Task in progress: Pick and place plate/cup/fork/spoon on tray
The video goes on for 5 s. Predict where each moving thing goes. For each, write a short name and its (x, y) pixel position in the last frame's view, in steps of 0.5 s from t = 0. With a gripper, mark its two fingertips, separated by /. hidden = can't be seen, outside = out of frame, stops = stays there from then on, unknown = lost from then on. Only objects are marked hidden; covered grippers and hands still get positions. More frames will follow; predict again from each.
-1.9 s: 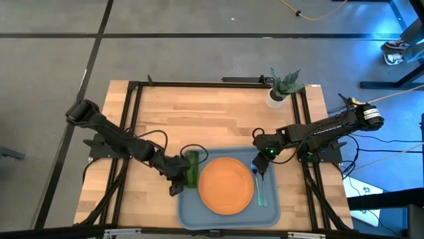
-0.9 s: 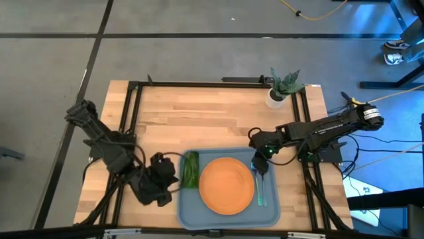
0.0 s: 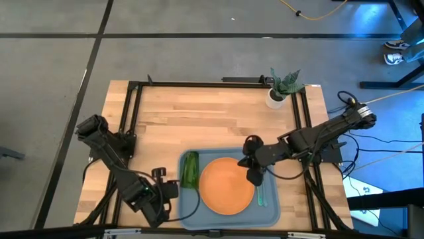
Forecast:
green translucent cup: (190, 169) (190, 169) (190, 169) (190, 169) (190, 169) (190, 169) (190, 169) (190, 169) (191, 167) (193, 163) (193, 160)
robot's left gripper: (172, 193)/(172, 194) (175, 190)/(175, 194) (176, 195)/(176, 199) (177, 194)/(177, 199) (184, 187)/(184, 192) (187, 188)/(187, 192) (189, 183)/(189, 186) (189, 180)/(189, 184) (188, 175)/(189, 178) (190, 172)/(190, 174) (190, 168)/(190, 168)

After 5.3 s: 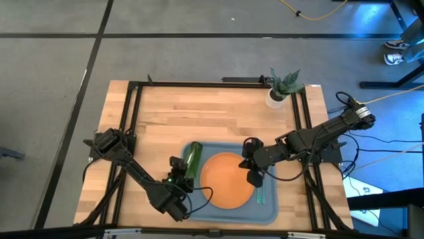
green translucent cup: (192, 160) (189, 165) hidden (193, 170) (193, 163) (195, 157) stops
robot's left gripper: (187, 166)/(187, 167) (183, 167)/(183, 167) (184, 170)/(184, 170) (188, 161)/(188, 162) (195, 153)/(195, 153) (198, 147)/(198, 147) (197, 149)/(197, 149) (199, 147)/(198, 149) stops

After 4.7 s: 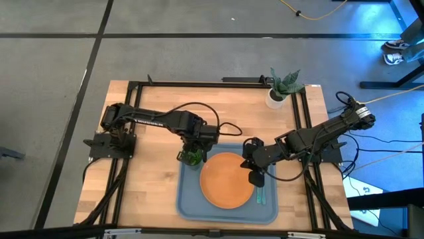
robot's left gripper: (196, 145)/(195, 148) (196, 145)/(195, 147) (197, 147)/(196, 150) (186, 166)/(186, 169) (177, 185)/(177, 186) (181, 204)/(181, 205) (187, 207)/(187, 207) (189, 206)/(189, 206) (189, 201)/(189, 201) (188, 197)/(188, 197) (188, 196)/(188, 196)
robot's right gripper: (241, 167)/(241, 167) (241, 167)/(241, 167) (244, 166)/(244, 165) (265, 159)/(265, 159) (267, 160)/(267, 160) (266, 155)/(266, 155) (264, 152)/(264, 152) (267, 158)/(267, 158) (263, 154)/(264, 154) (260, 148)/(260, 148) (259, 151)/(259, 151)

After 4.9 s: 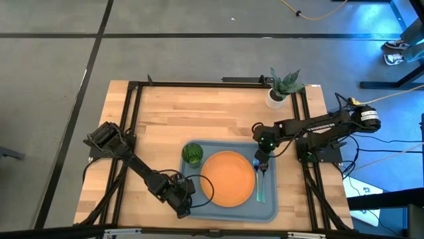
green translucent cup: (193, 155) (191, 154) (187, 150) (186, 143) (187, 135) (187, 132) stops
blue tray: (228, 181) (227, 178) (224, 174) (221, 168) (220, 161) (220, 157) stops
orange plate: (227, 179) (226, 176) (223, 172) (221, 166) (220, 159) (220, 155) stops
fork with teal handle: (257, 179) (256, 176) (253, 171) (250, 165) (249, 160) (249, 156) (248, 154) stops
spoon with teal handle: (264, 181) (262, 177) (259, 172) (256, 166) (255, 160) (255, 157) (254, 155) stops
robot's left gripper: (188, 196)/(188, 196) (187, 195)/(187, 195) (182, 189)/(182, 189) (181, 180)/(181, 180) (181, 172)/(181, 172) (181, 172)/(181, 172) (180, 174)/(180, 174) (180, 172)/(180, 172) (179, 170)/(179, 170) (173, 152)/(173, 152) (156, 135)/(156, 135)
robot's right gripper: (259, 151)/(259, 151) (259, 148)/(259, 148) (253, 142)/(253, 142) (250, 137)/(250, 137) (249, 131)/(249, 131) (249, 127)/(249, 127) (246, 126)/(246, 126) (246, 125)/(246, 125) (247, 124)/(247, 124) (256, 125)/(256, 125) (283, 127)/(283, 127)

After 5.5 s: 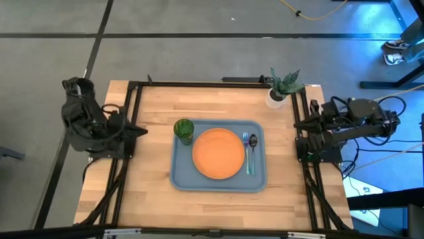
robot's left gripper: (149, 132)/(149, 132) (148, 132)/(148, 132) (146, 126)/(146, 126) (146, 133)/(146, 133) (137, 168)/(137, 168) (138, 179)/(138, 179) (153, 166)/(153, 166) (158, 154)/(158, 154) stops
robot's right gripper: (293, 126)/(293, 126) (299, 129)/(299, 129) (298, 132)/(298, 132) (295, 133)/(295, 133) (284, 144)/(284, 144) (273, 156)/(273, 156) (268, 152)/(268, 152) (265, 150)/(265, 150) stops

